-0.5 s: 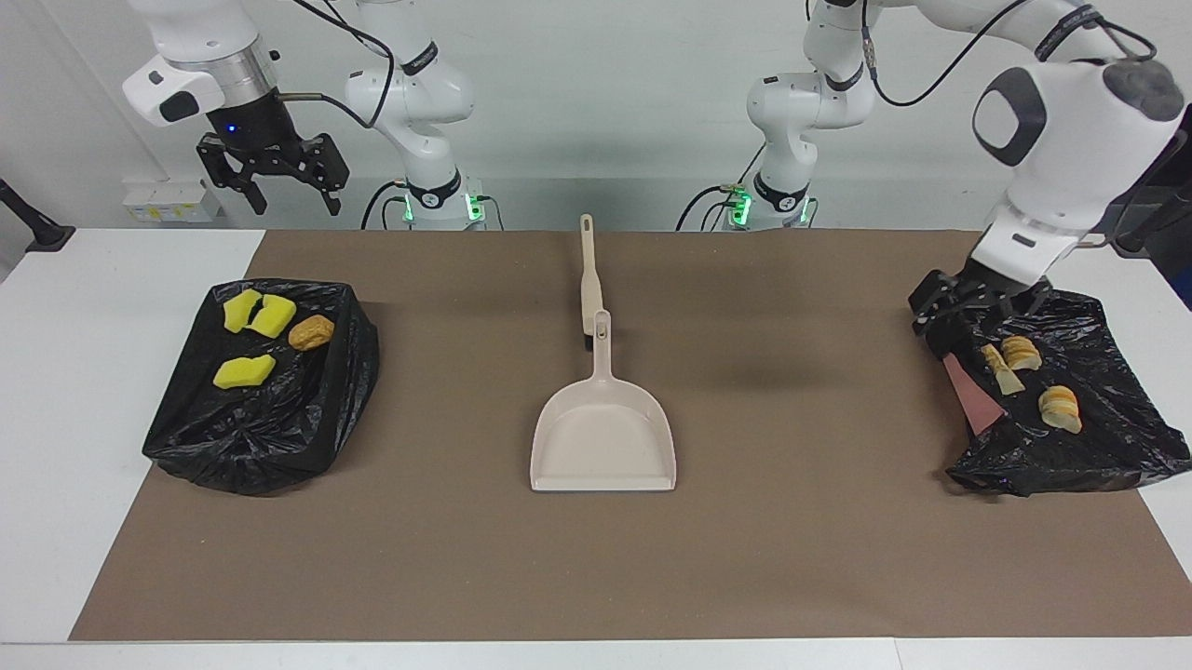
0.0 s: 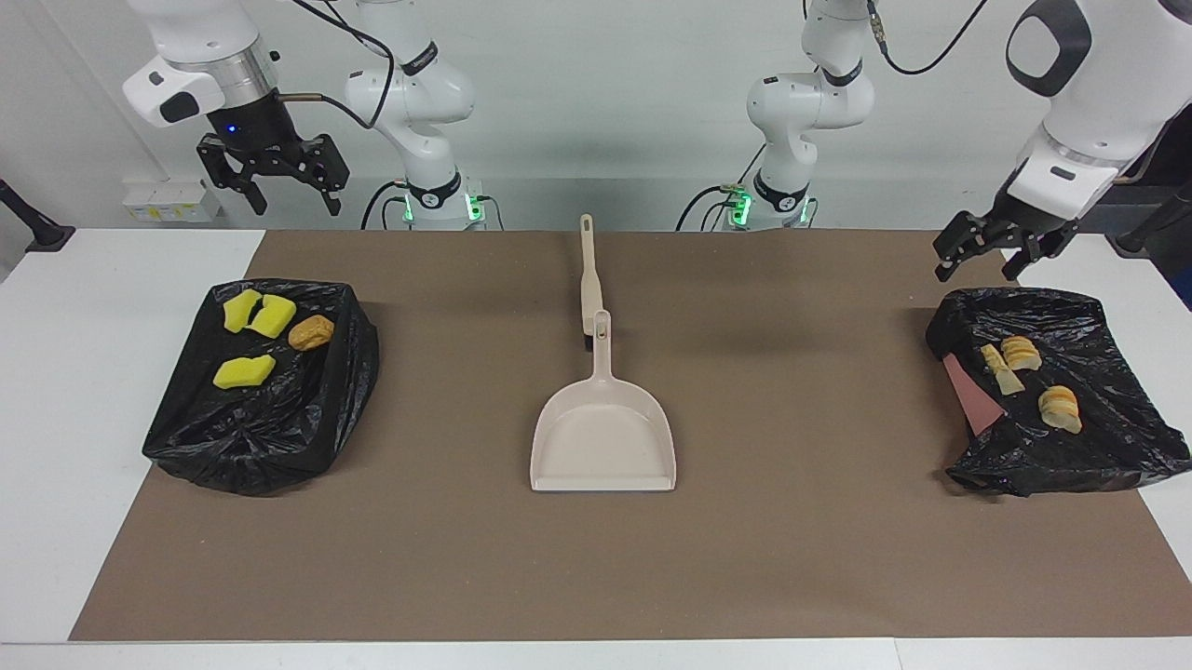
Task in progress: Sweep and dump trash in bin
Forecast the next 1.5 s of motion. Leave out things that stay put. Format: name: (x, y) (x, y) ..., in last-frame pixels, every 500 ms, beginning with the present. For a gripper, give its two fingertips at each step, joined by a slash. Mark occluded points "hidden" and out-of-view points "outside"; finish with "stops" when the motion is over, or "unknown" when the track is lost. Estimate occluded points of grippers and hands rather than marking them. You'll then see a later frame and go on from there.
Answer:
robot's left gripper: (945, 268)/(1007, 266) (946, 233)/(1009, 232) stops

